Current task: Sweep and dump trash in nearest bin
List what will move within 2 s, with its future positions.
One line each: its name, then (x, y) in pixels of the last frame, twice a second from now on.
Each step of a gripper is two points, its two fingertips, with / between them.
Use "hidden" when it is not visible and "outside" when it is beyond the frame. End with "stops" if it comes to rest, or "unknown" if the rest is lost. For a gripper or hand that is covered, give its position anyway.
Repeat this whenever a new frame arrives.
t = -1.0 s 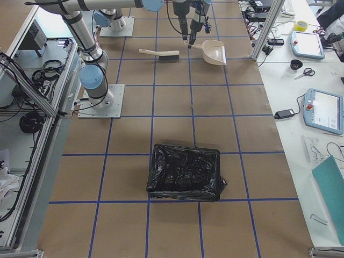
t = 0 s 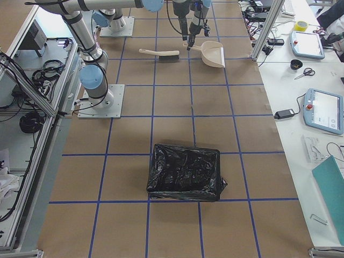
robot's left gripper: (187, 48)/(187, 51) (186, 49)/(186, 52) (186, 48)/(186, 53) (189, 37)/(190, 44) (193, 12)/(194, 18)

